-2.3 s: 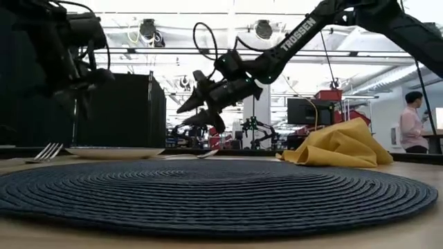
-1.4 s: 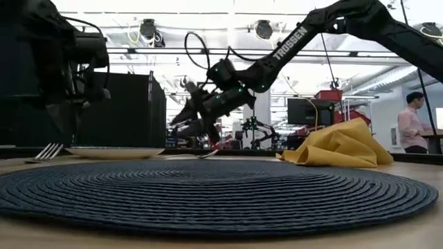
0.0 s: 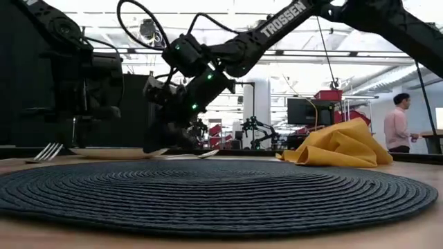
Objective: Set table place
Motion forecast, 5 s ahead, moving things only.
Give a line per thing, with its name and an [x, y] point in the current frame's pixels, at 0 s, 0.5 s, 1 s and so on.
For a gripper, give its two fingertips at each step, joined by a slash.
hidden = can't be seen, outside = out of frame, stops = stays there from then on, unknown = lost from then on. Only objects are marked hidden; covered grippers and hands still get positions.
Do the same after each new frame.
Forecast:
blue and white patterned plate: [118, 153] [119, 152] [120, 151] [120, 151] [123, 146] [135, 143] [154, 137] [178, 122] [203, 118] [215, 122] [224, 124]
round dark blue placemat: [208, 196] [208, 197] [209, 199] [210, 201] [213, 203] [215, 204] [215, 204] [216, 201] [219, 201] [224, 204] [227, 206]
left gripper: [80, 148]/[65, 147] [81, 148]/[66, 146] [82, 148]/[67, 146] [83, 147]/[68, 146] [88, 145]/[74, 143] [97, 142]/[87, 140] [109, 138]/[100, 137] [119, 138]/[111, 138] [126, 134]/[120, 134] [120, 104]/[114, 105] [118, 102]/[111, 104]
right gripper: [145, 149]/[152, 154] [143, 148]/[147, 153] [140, 147]/[142, 153] [137, 145]/[137, 152] [134, 137]/[133, 144] [139, 131]/[138, 138] [153, 120]/[151, 127] [175, 95]/[173, 103] [197, 88]/[196, 96] [208, 94]/[206, 102] [215, 97]/[214, 104]

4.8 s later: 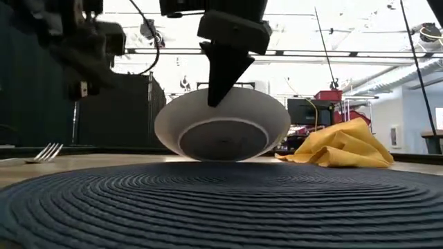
blue and white patterned plate: [222, 124] [226, 123] [229, 121] [239, 120] [249, 119] [270, 170] [276, 175] stops
left gripper: [116, 86]/[110, 87] [119, 127]/[113, 129] [123, 168]/[116, 171] [123, 167]/[117, 170] [124, 167]/[118, 169] [133, 165]/[125, 168] [140, 139]/[126, 150] [144, 91]/[132, 98] [151, 54]/[149, 70] [163, 68]/[158, 93] [170, 102]/[155, 128]
right gripper: [214, 98]/[213, 106] [218, 94]/[216, 102] [221, 90]/[219, 98] [234, 88]/[232, 96] [246, 86]/[244, 95] [249, 66]/[257, 75] [292, 73]/[297, 79] [363, 79]/[367, 83] [383, 81]/[385, 98] [367, 98]/[370, 124] [359, 122]/[363, 148]

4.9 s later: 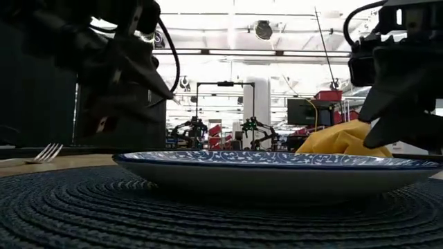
blue and white patterned plate: [278, 176] [278, 176] [274, 177] [282, 177] [260, 174] [218, 162] [217, 123] [219, 139] [219, 165] [225, 171] [226, 171]
left gripper: [172, 98]/[159, 122] [159, 120]/[141, 152] [169, 140]/[138, 168] [179, 130]/[156, 155] [171, 124]/[159, 138] [147, 108]/[141, 119] [146, 79]/[141, 91] [139, 83]/[135, 94] [134, 96]/[131, 107] [142, 109]/[138, 120] [159, 116]/[153, 128]
right gripper: [361, 120]/[365, 145] [352, 131]/[355, 160] [355, 156]/[360, 176] [343, 153]/[349, 170] [327, 134]/[332, 147] [305, 108]/[311, 120] [306, 75]/[313, 87] [308, 80]/[314, 92] [309, 95]/[315, 107] [317, 111]/[322, 122] [317, 121]/[321, 133]

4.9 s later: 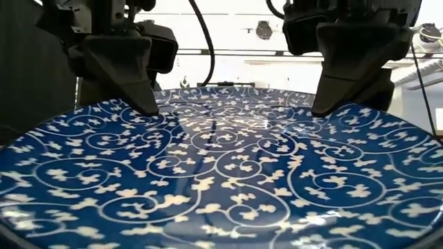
blue and white patterned plate: [223, 172] [236, 166] [235, 167] [229, 178] stops
left gripper: [155, 115]/[149, 127] [176, 122]/[167, 133] [176, 129]/[166, 138] [163, 145]/[154, 146] [170, 116]/[162, 117] [198, 68]/[193, 75] [207, 54]/[203, 59] [176, 53]/[173, 56] [178, 48]/[174, 52] [188, 46]/[183, 51] [191, 62]/[187, 66]
right gripper: [316, 116]/[321, 128] [318, 145]/[322, 155] [311, 145]/[317, 153] [300, 141]/[306, 146] [291, 104]/[296, 109] [322, 86]/[326, 90] [340, 94]/[345, 99] [340, 91]/[344, 94] [316, 93]/[319, 98] [316, 106]/[320, 109] [350, 136]/[358, 138]

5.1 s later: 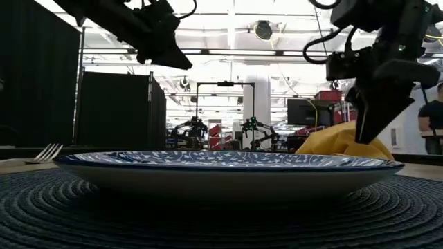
yellow cloth napkin: [342, 145] [326, 136] [309, 128] [284, 106] [271, 98] [269, 102] [271, 101] [272, 102] [269, 104] [269, 101] [269, 98]
left gripper: [192, 65]/[188, 69] [195, 61]/[190, 65] [197, 57]/[193, 62] [207, 39]/[204, 46] [218, 34]/[215, 40] [226, 37]/[224, 42] [226, 32]/[224, 38] [224, 24]/[223, 31] stops
right gripper: [357, 142]/[366, 144] [320, 115]/[327, 117] [284, 88]/[287, 90] [255, 38]/[259, 41] [249, 21]/[252, 25] [254, 28]/[257, 32] [256, 25]/[260, 29] [257, 27]/[261, 30] [251, 31]/[255, 35] [249, 25]/[253, 28] [247, 20]/[251, 24]

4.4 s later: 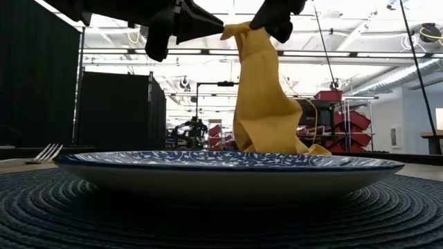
yellow cloth napkin: [269, 101] [269, 99] [270, 97] [269, 95] [267, 95] [267, 122] [263, 131] stops
left gripper: [224, 24]/[224, 30] [223, 24]/[223, 30] [223, 23]/[223, 30] [224, 20]/[223, 26] [225, 13]/[224, 18] [226, 9]/[224, 14] [225, 8]/[224, 14] outside outside [208, 43]/[206, 49] [222, 76]/[215, 86]
right gripper: [249, 26]/[253, 29] [247, 21]/[251, 25] [245, 17]/[249, 21] [245, 17]/[248, 21] [246, 25]/[250, 29] [263, 56]/[268, 60] [266, 61]/[270, 68] [269, 65]/[273, 71] [276, 74]/[281, 77] [282, 82]/[288, 84] [294, 88]/[301, 90]

